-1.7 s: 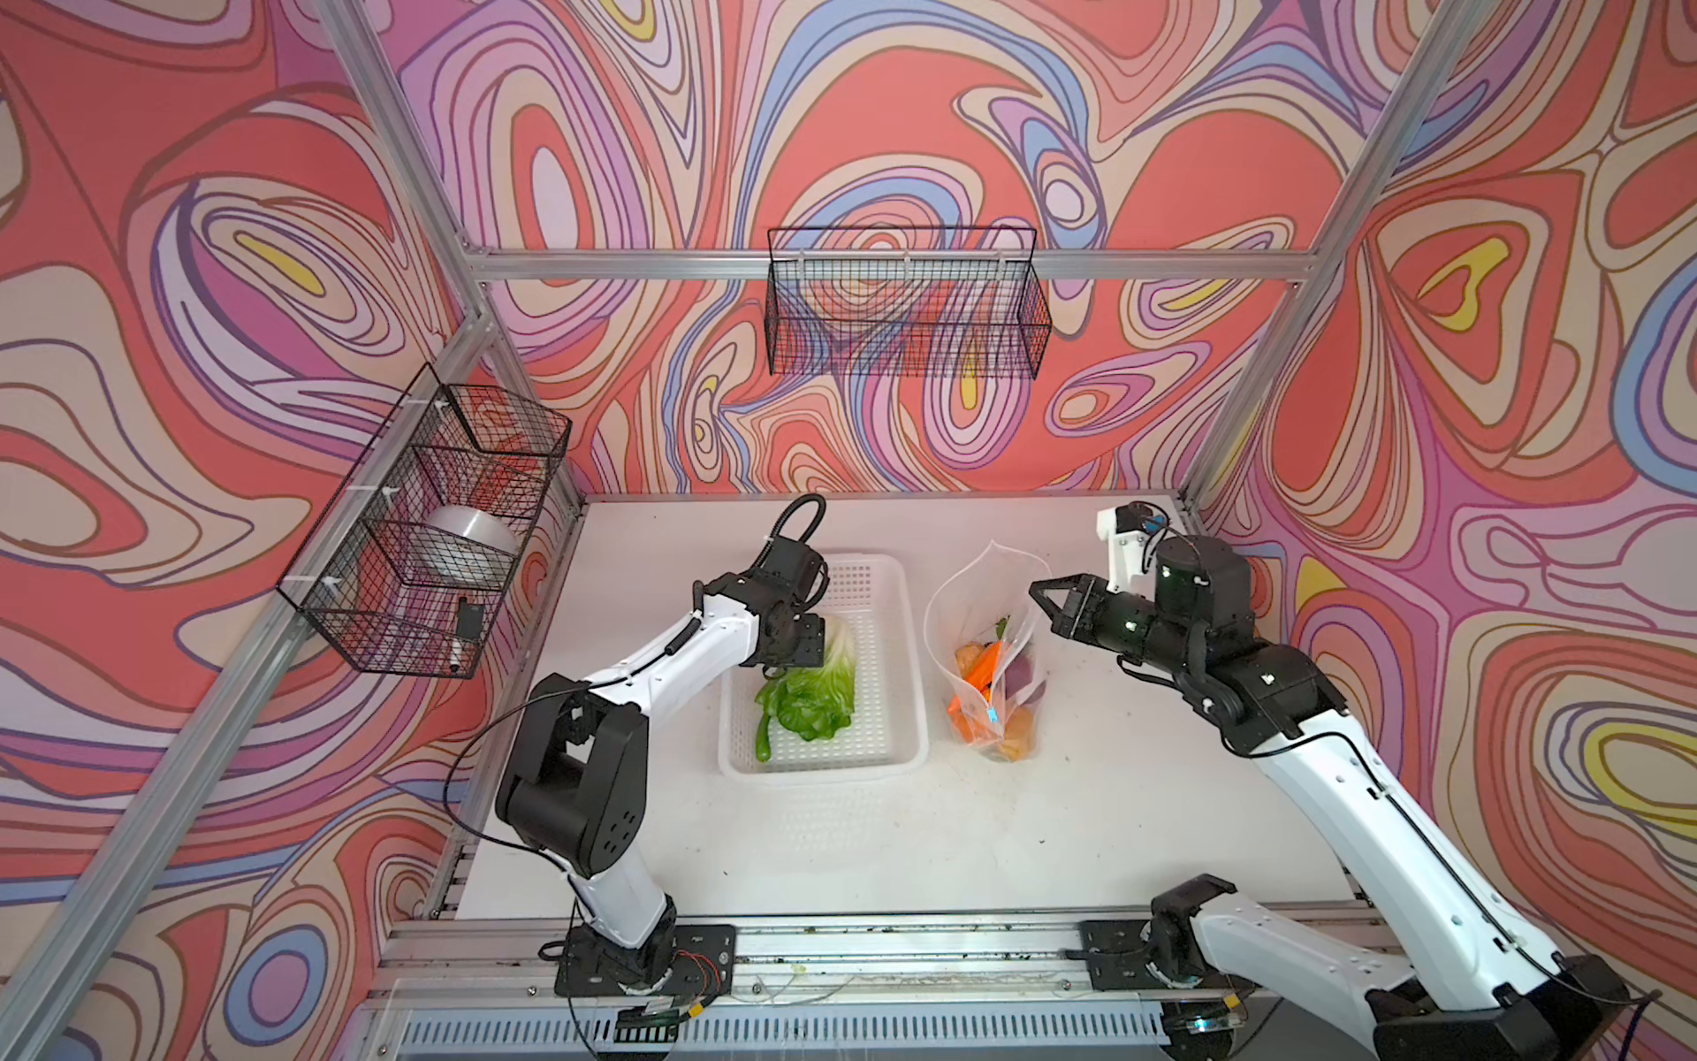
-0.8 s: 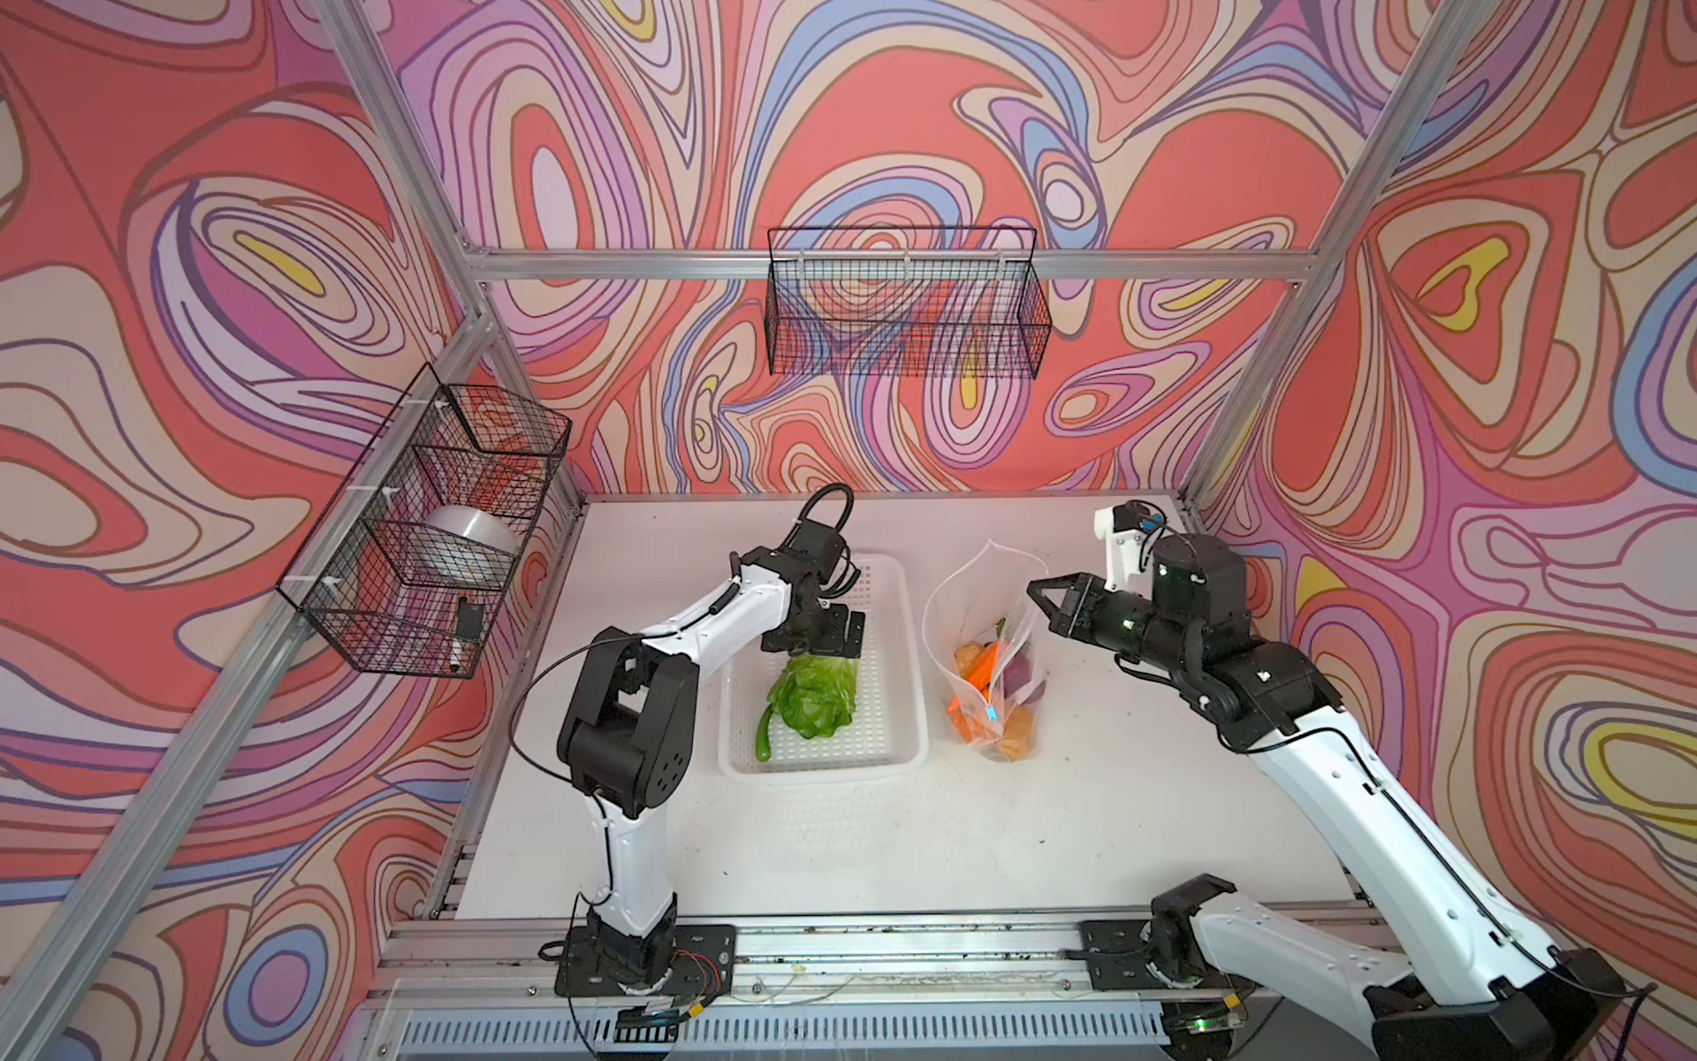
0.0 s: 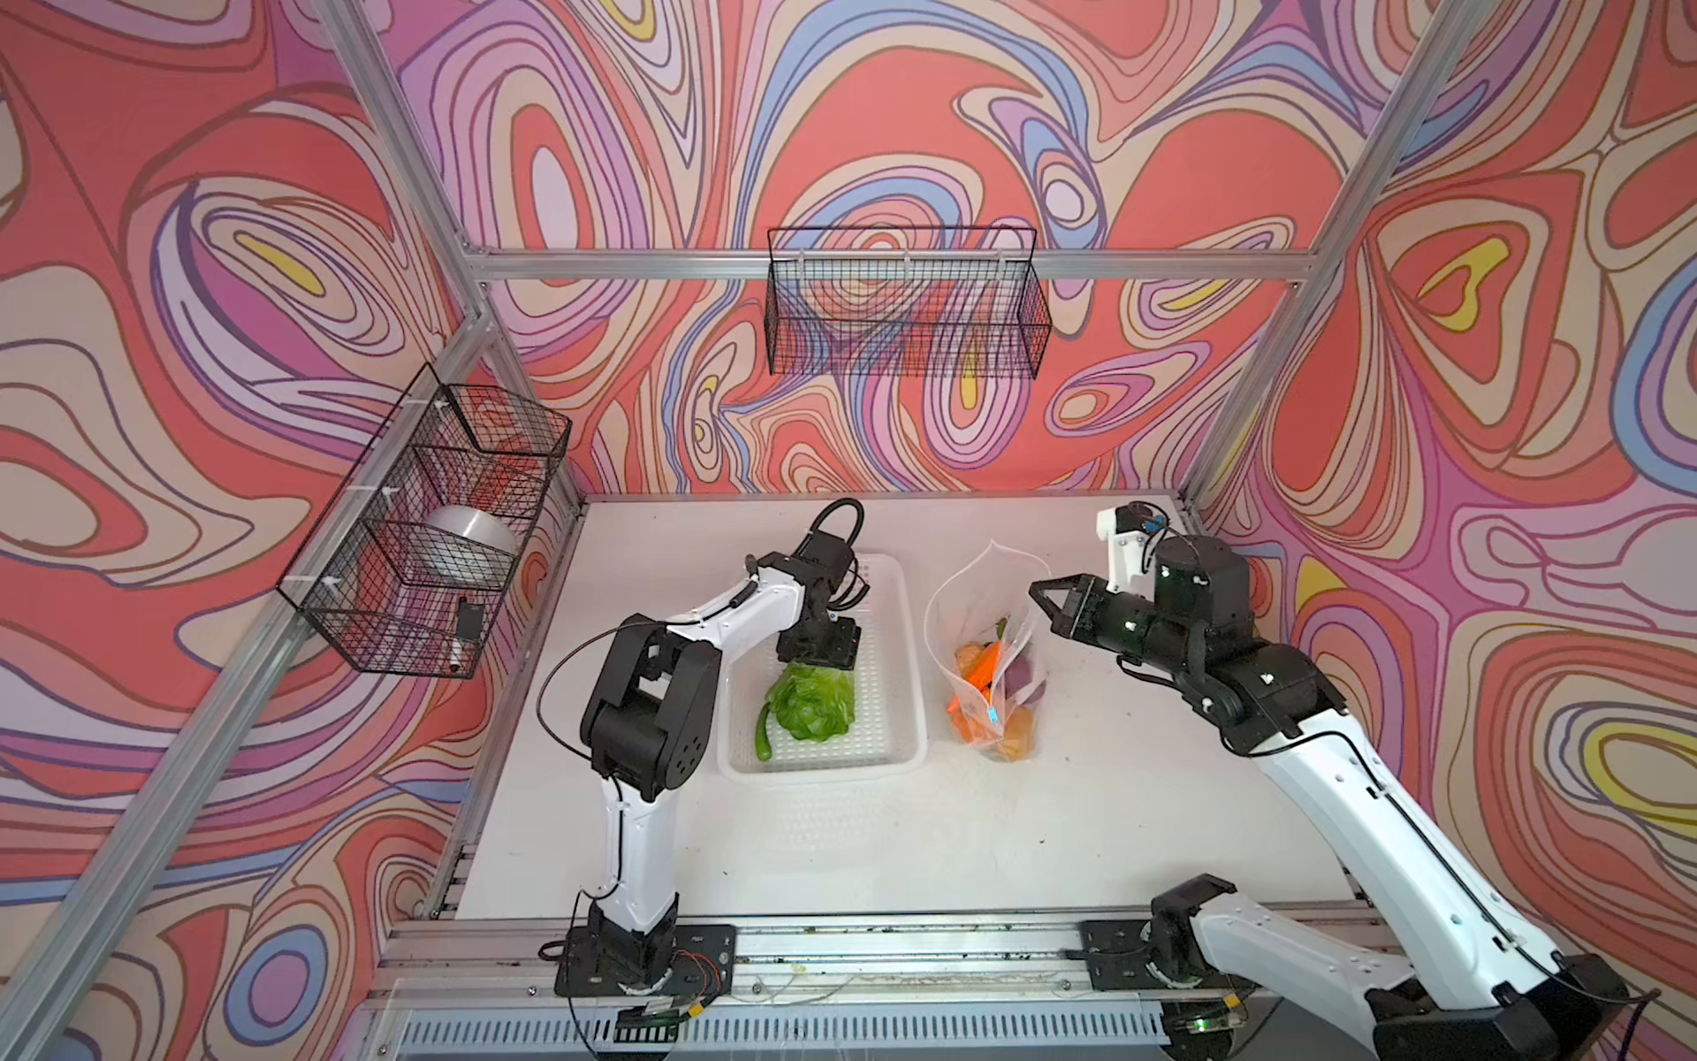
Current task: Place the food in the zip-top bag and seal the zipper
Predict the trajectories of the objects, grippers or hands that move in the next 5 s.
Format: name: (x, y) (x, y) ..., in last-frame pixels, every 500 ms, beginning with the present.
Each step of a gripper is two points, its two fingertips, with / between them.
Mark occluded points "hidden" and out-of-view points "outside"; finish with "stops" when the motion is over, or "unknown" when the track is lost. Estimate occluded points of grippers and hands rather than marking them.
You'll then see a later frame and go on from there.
green napa cabbage: (814, 687) (809, 634) (832, 579) (898, 547) (950, 556) (969, 565) (976, 564) (978, 538) (992, 549) (995, 563) (998, 575)
robot's left gripper: (809, 660)/(850, 665) (808, 623)/(840, 627) (825, 544)/(858, 543) (909, 495)/(936, 497) (964, 529)/(989, 524) (966, 541)/(994, 535) (973, 538)/(1006, 536) (968, 509)/(1003, 505) (981, 513)/(1017, 506) (973, 546)/(1009, 540) (978, 526)/(1015, 518)

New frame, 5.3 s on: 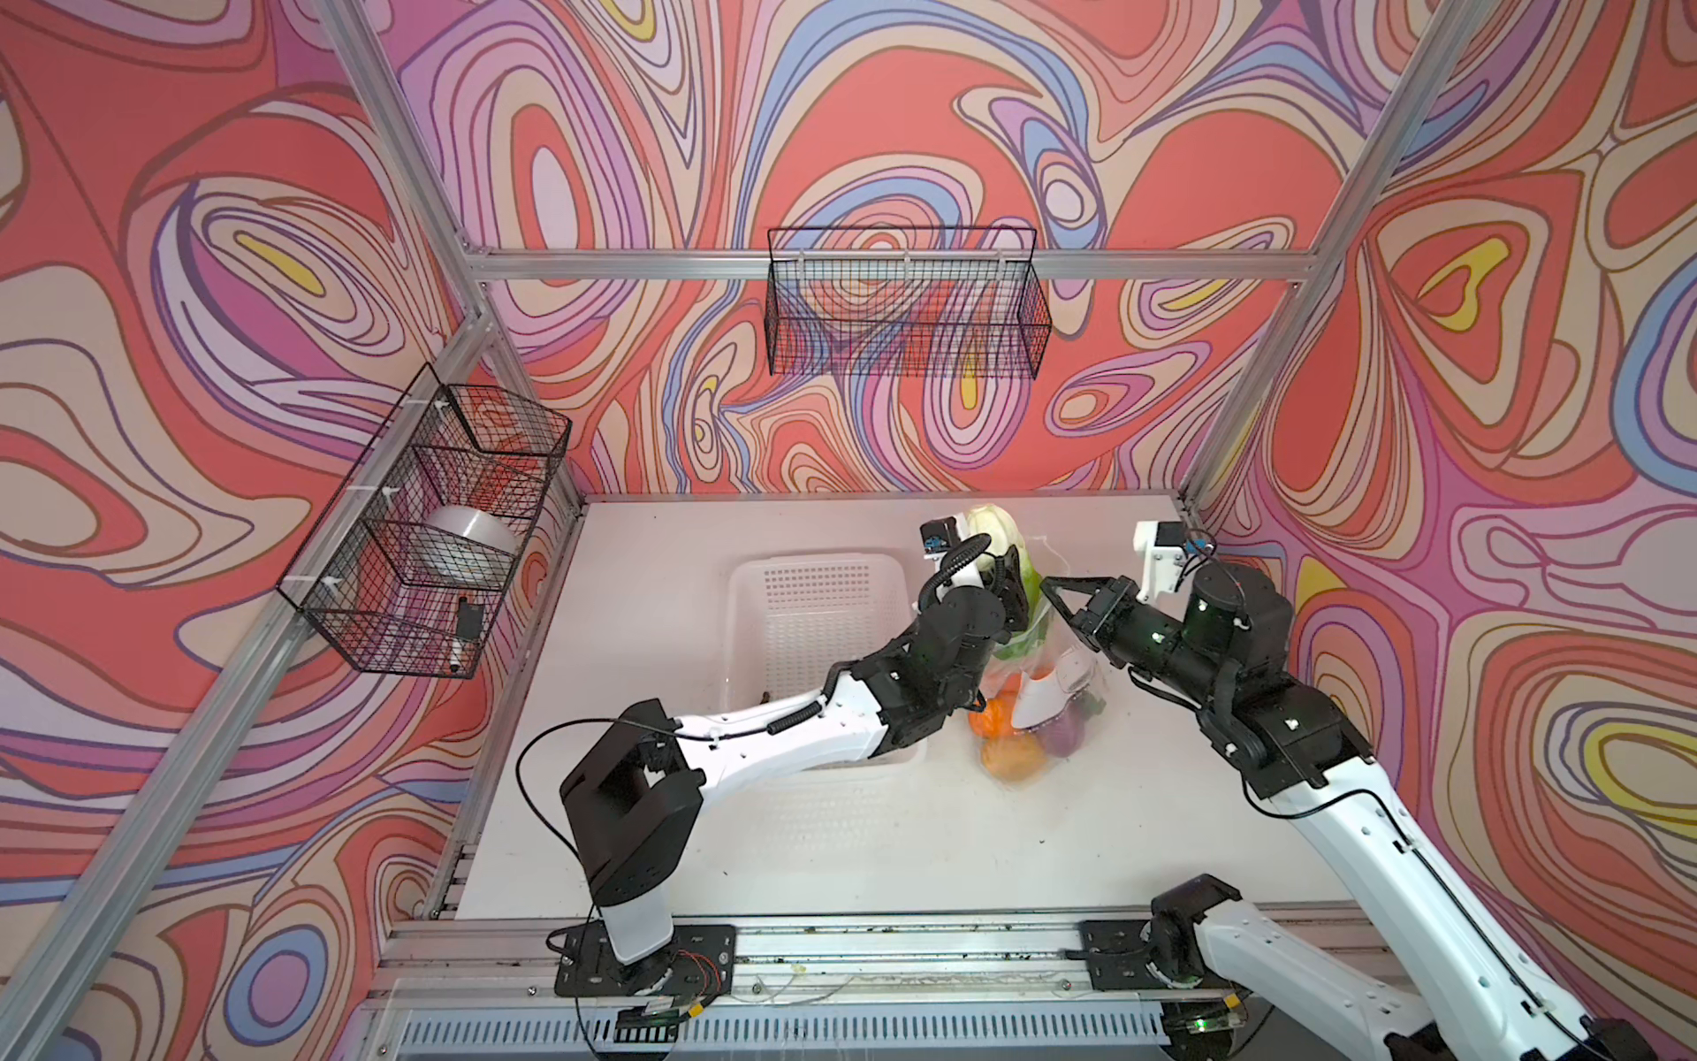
green napa cabbage: (1002, 584) (1005, 613) (1000, 625) (997, 628) (986, 625) (975, 622) (982, 639) (981, 672) (963, 683) stops
clear zip-top bag with vegetables: (1026, 663) (1026, 663) (1021, 663) (1021, 663) (1003, 649) (984, 635) (990, 617) (988, 638) (972, 650) stops
robot's left gripper: (981, 554)/(1017, 550) (975, 567)/(1051, 570) (938, 544)/(1007, 546) (922, 593)/(959, 595) (948, 616)/(960, 616) (951, 604)/(953, 604) (961, 616)/(962, 616) (924, 619)/(960, 616) (765, 611)/(827, 605) (749, 684)/(800, 681) (742, 738)/(794, 732)

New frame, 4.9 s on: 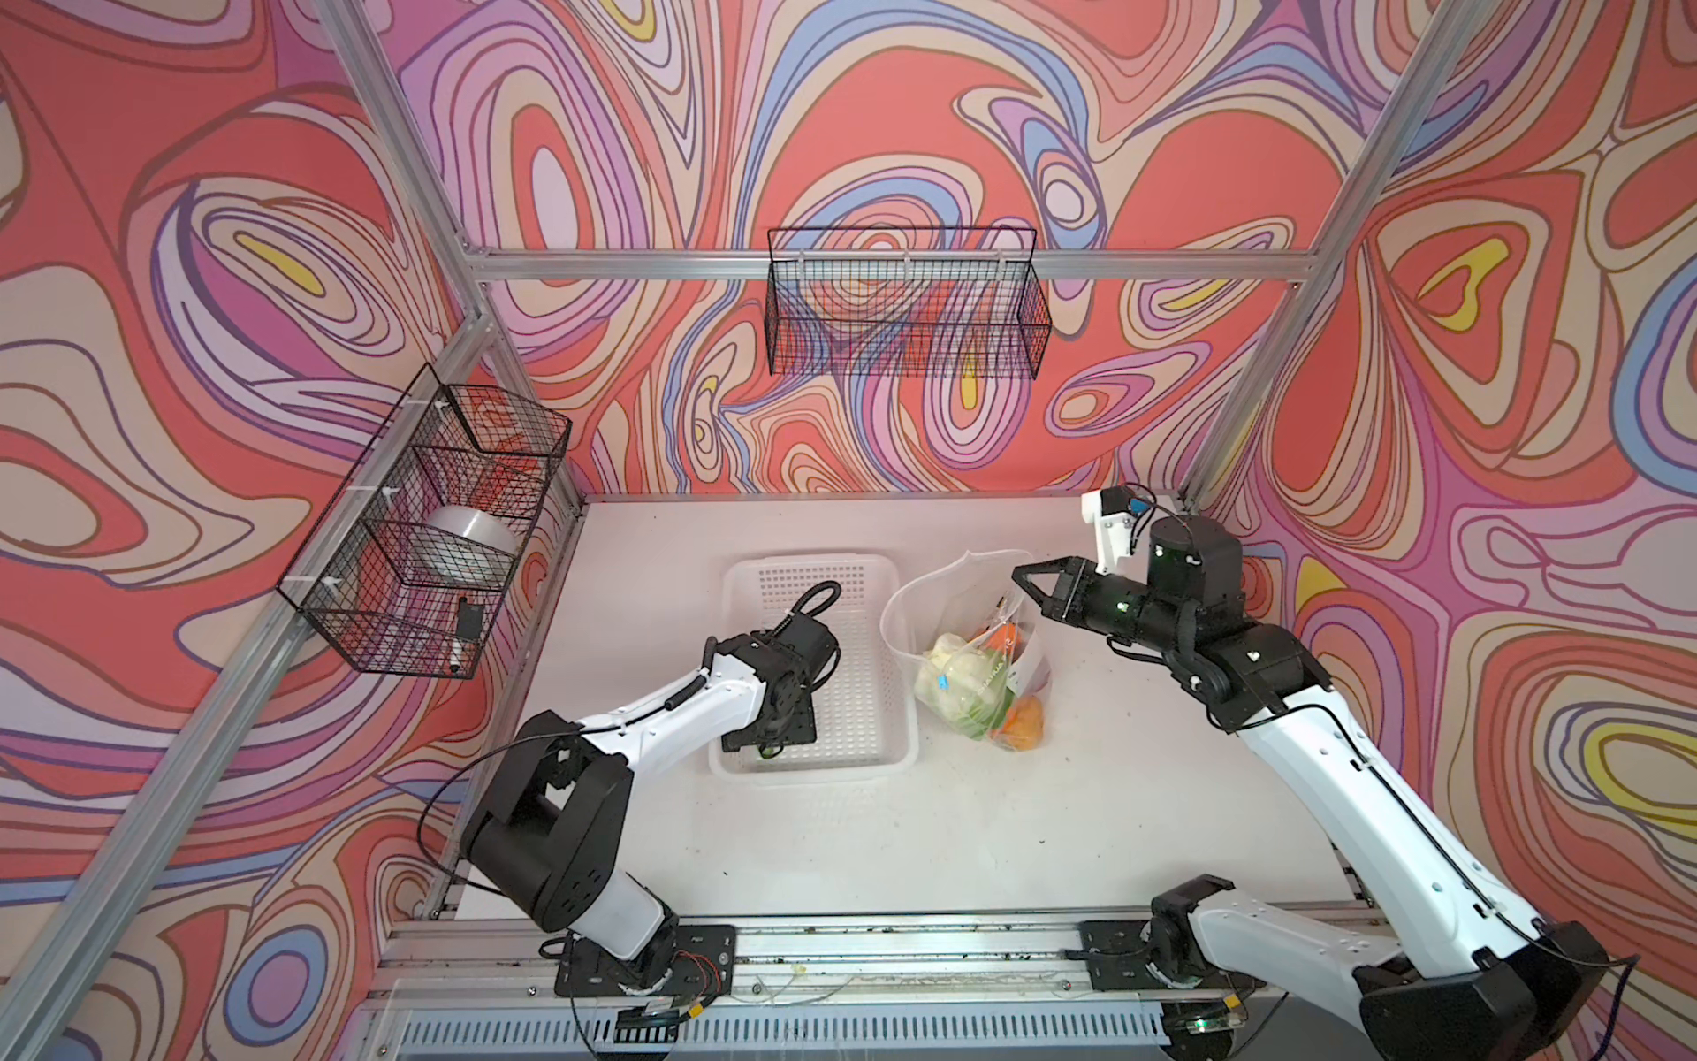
green chili pepper: (761, 724) (774, 716) (801, 703) (798, 687) (822, 584) (939, 549) (986, 576) (986, 593) (963, 618) (957, 621) (973, 622)
robot's left gripper: (741, 735)/(793, 729) (762, 723)/(808, 717) (787, 710)/(812, 708) (797, 686)/(803, 686) (823, 594)/(831, 593) (939, 550)/(946, 552) (981, 577)/(988, 580) (962, 592)/(991, 607) (908, 583)/(963, 605) (899, 684)/(952, 702) (947, 669)/(963, 673)

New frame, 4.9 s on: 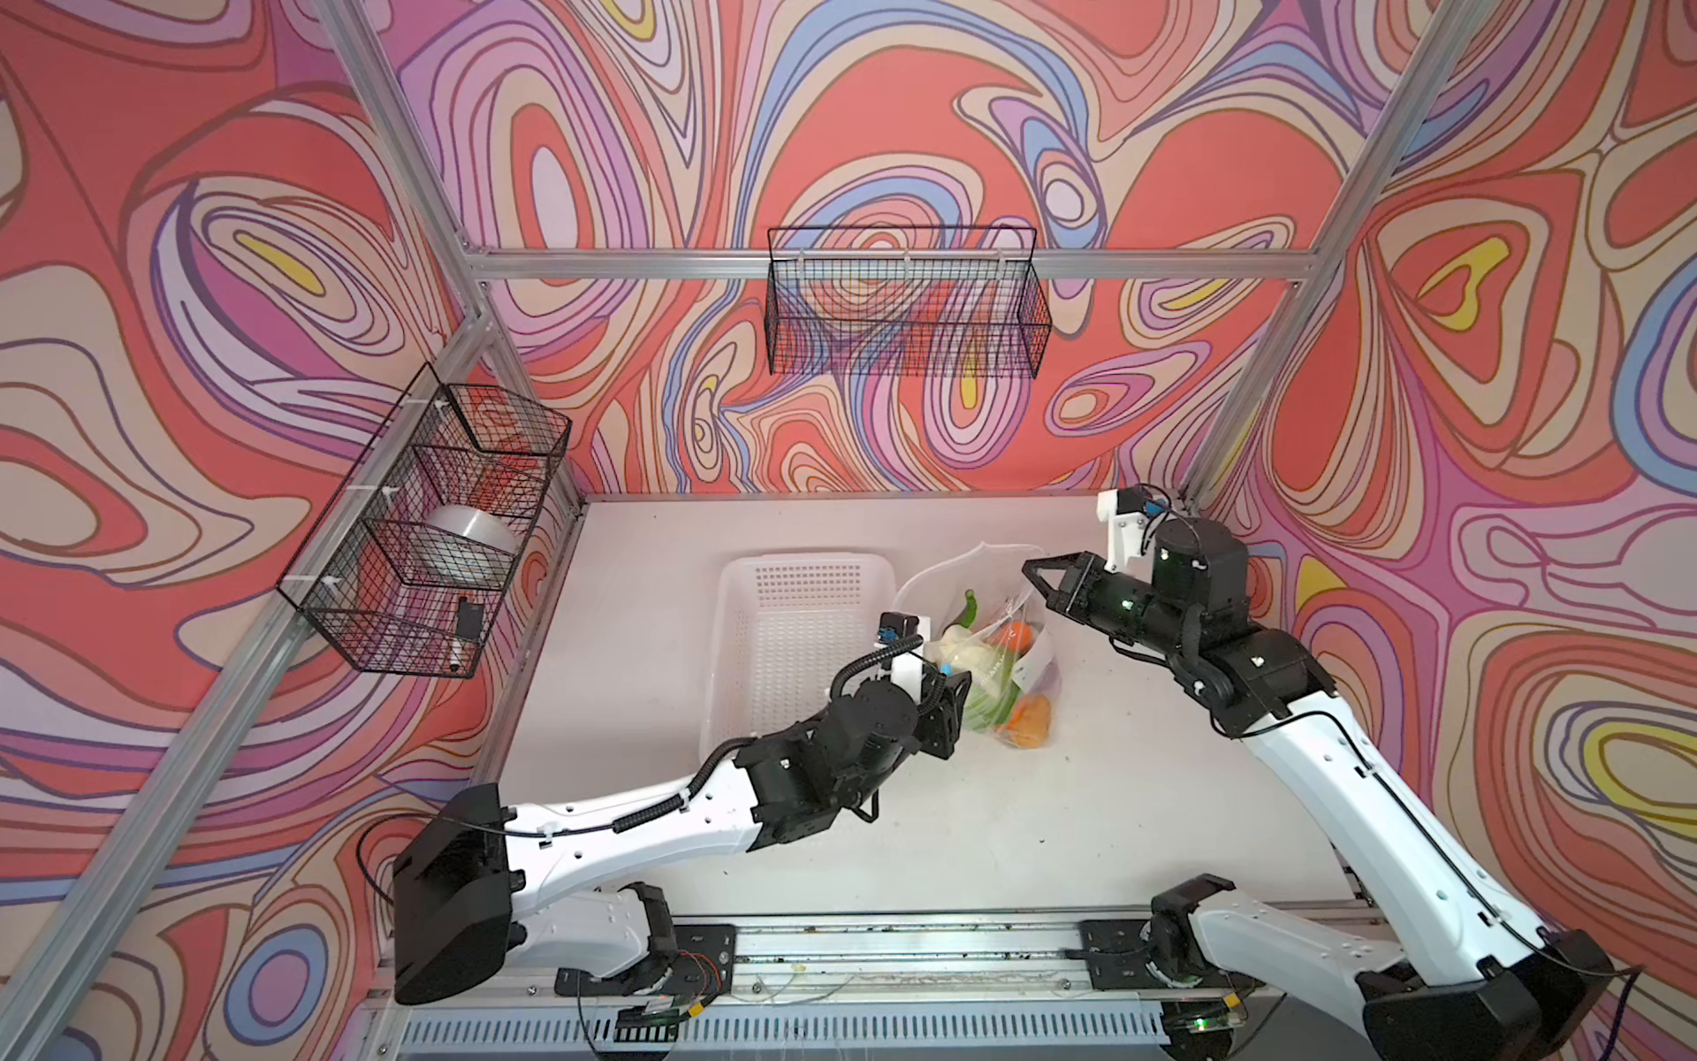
green chili pepper: (965, 621) (1002, 626) hidden hidden hidden hidden hidden hidden hidden hidden hidden
robot's left gripper: (939, 668)/(971, 677) (935, 621)/(936, 622) (966, 609)/(967, 610) (974, 641)/(975, 642) (968, 643)/(969, 644) (963, 631)/(963, 632) (964, 604)/(964, 605) (882, 589)/(918, 625) (933, 587)/(950, 610) (958, 595)/(958, 596) (957, 599)/(957, 599)
robot's right gripper: (1027, 566)/(1027, 566) (1042, 565)/(1043, 565) (1047, 597)/(1049, 598) (1016, 588)/(1041, 578) (989, 638)/(1007, 621) (990, 639)/(991, 638) (981, 632)/(981, 632) (977, 617)/(978, 617) (977, 619)/(977, 618) (980, 619)/(980, 618) (980, 588)/(993, 575)

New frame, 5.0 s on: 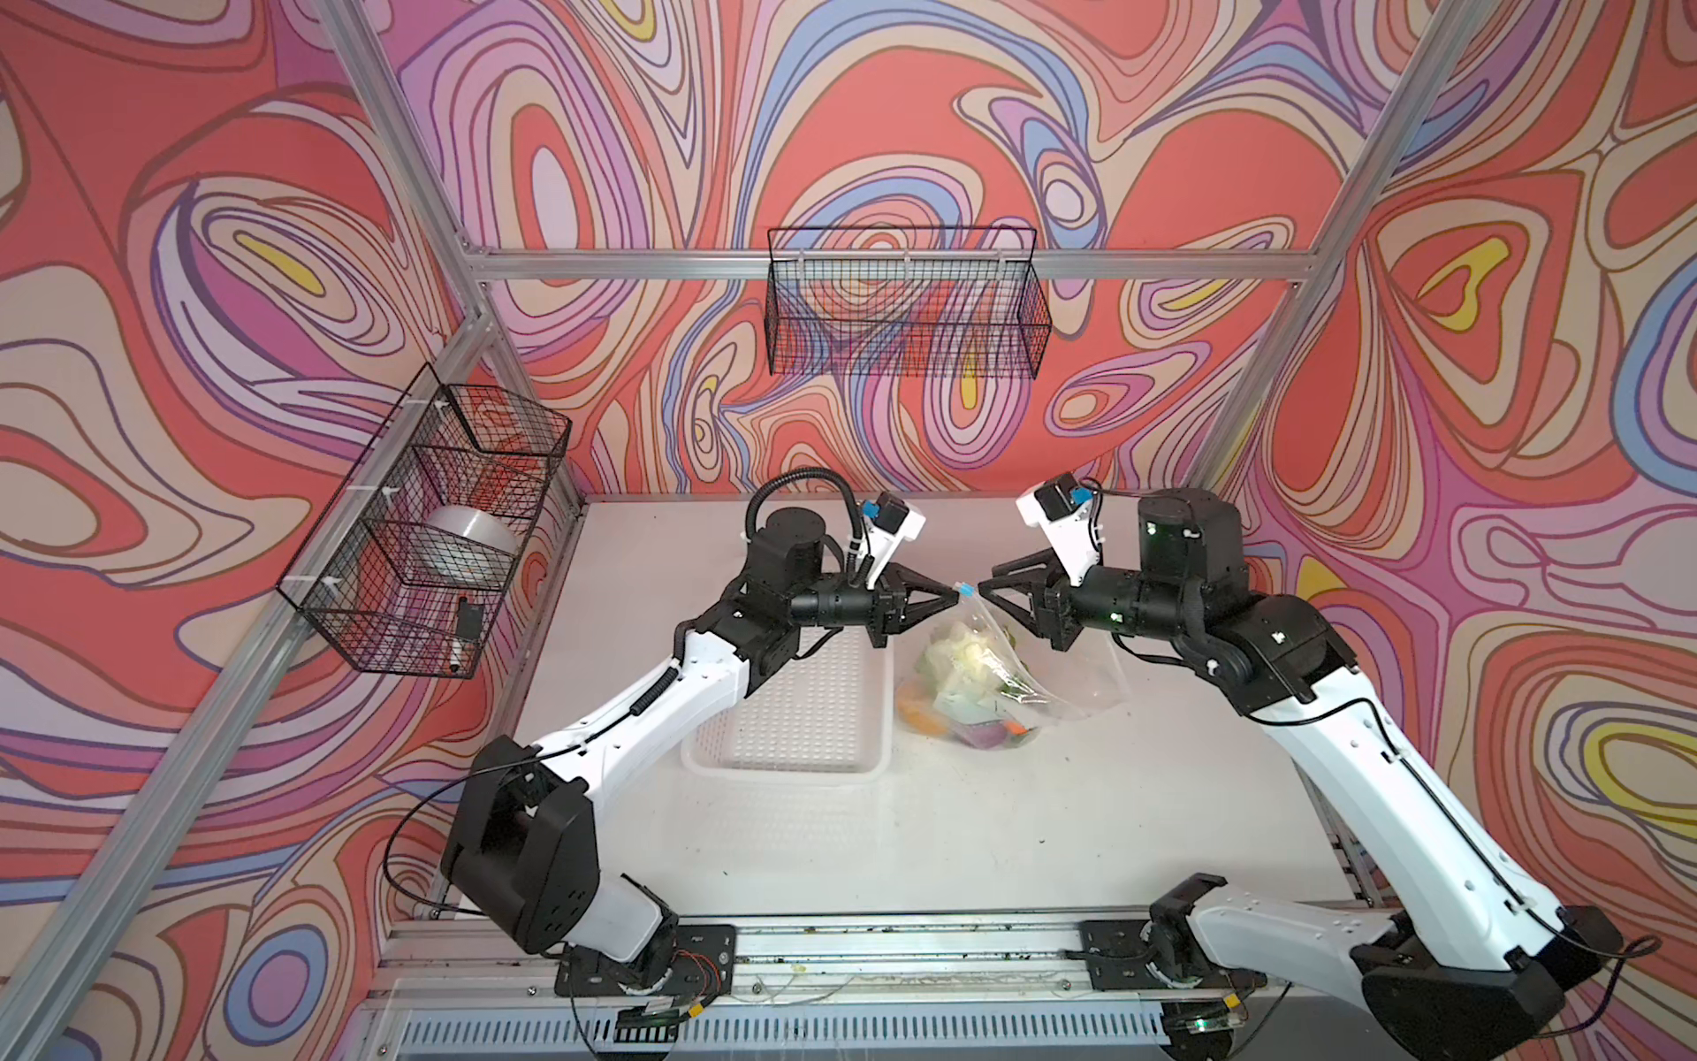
robot's left gripper: (957, 599)/(957, 599) (955, 602)/(955, 603) (953, 601)/(954, 602) (952, 601)/(952, 602) (952, 598)/(953, 598) (939, 575)/(939, 575) (966, 596)/(975, 609) (974, 605)/(975, 605) (968, 596)/(969, 597) (964, 592)/(965, 593) (935, 549)/(935, 550)
robot's right gripper: (980, 588)/(993, 575) (950, 595)/(958, 583) (956, 603)/(962, 594) (959, 600)/(961, 597) (963, 606)/(965, 603) (980, 620)/(983, 617) (977, 620)/(979, 616) (978, 618)/(980, 615) (978, 613)/(980, 610) (981, 614)/(983, 610) (1004, 640)/(1006, 637)

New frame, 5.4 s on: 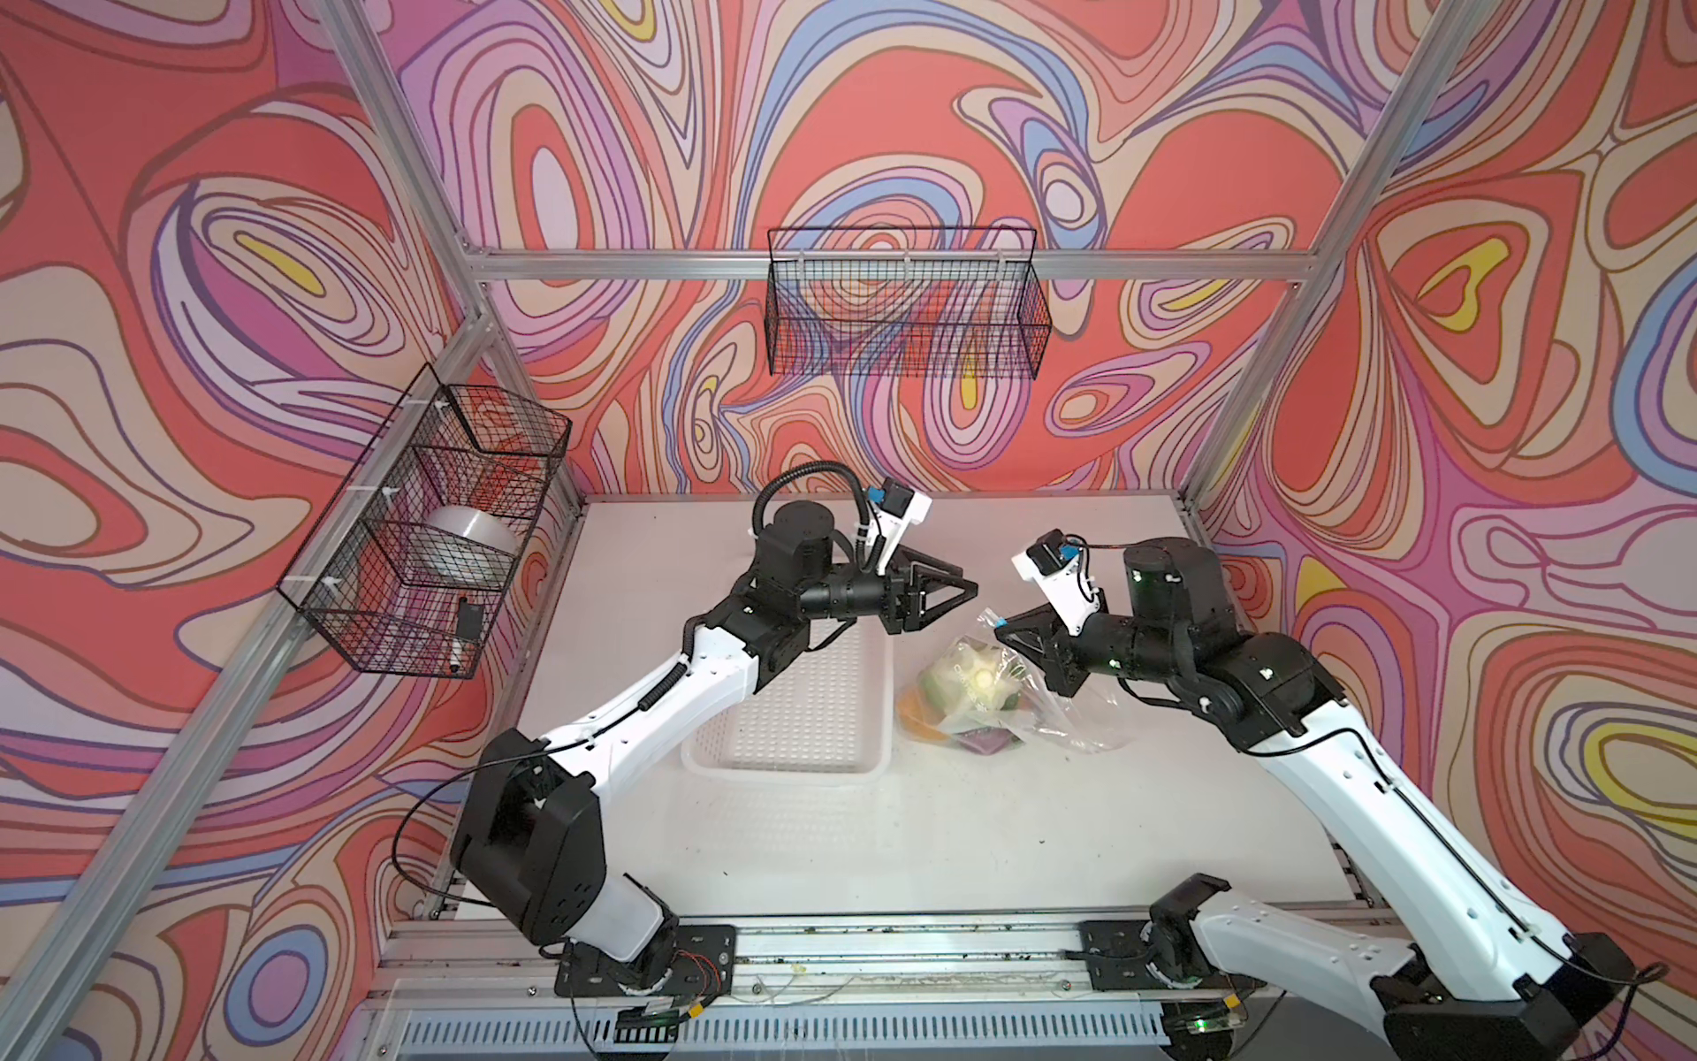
robot's left gripper: (962, 575)/(976, 591) (984, 603)/(993, 615) (989, 610)/(989, 610) (979, 595)/(980, 595) (972, 570)/(972, 571) (977, 565)/(977, 566) (978, 578)/(978, 578) (975, 574)/(975, 575) (973, 571)/(973, 572) stops
robot's right gripper: (998, 632)/(1001, 629) (996, 626)/(999, 623) (997, 623)/(999, 620) (994, 613)/(997, 610) (1006, 611)/(1009, 608) (1013, 614)/(1016, 612) (983, 615)/(1017, 589) (991, 621)/(1012, 605) (1000, 618)/(1004, 615) stops

